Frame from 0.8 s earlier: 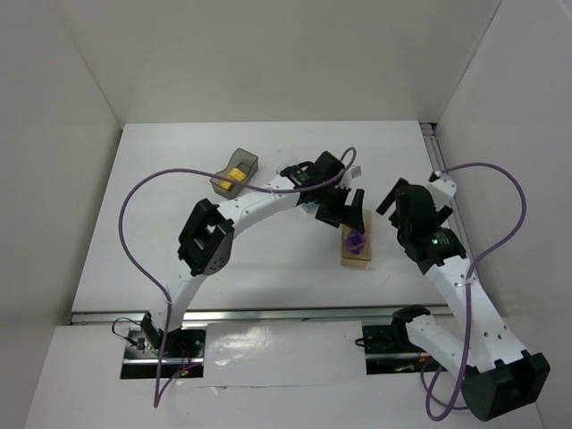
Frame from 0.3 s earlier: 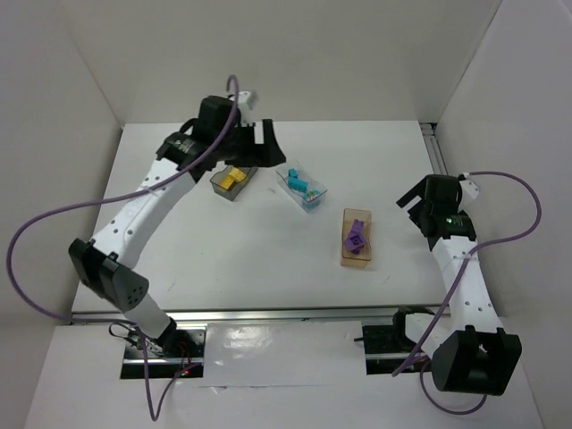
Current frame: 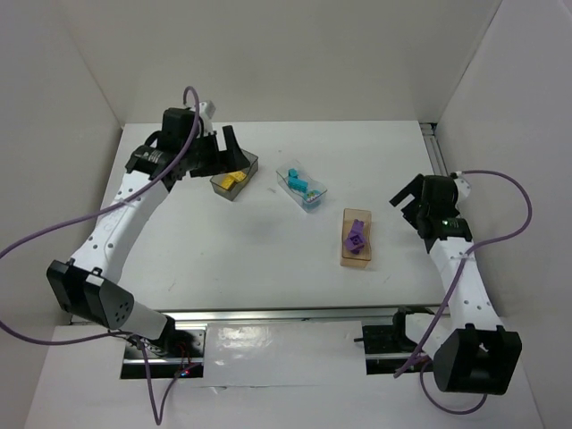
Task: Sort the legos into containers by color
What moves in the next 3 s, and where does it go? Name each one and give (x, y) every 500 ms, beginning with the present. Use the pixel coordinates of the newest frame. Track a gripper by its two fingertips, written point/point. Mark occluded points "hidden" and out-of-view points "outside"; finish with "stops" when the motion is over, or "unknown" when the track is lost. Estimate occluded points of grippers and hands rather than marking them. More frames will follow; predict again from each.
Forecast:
robot's right gripper: (396, 200)/(418, 222) (341, 212)/(367, 221) (329, 225)/(355, 231) (333, 225)/(360, 231) (331, 232)/(357, 238) (346, 230)/(374, 239) (385, 206)/(411, 225)

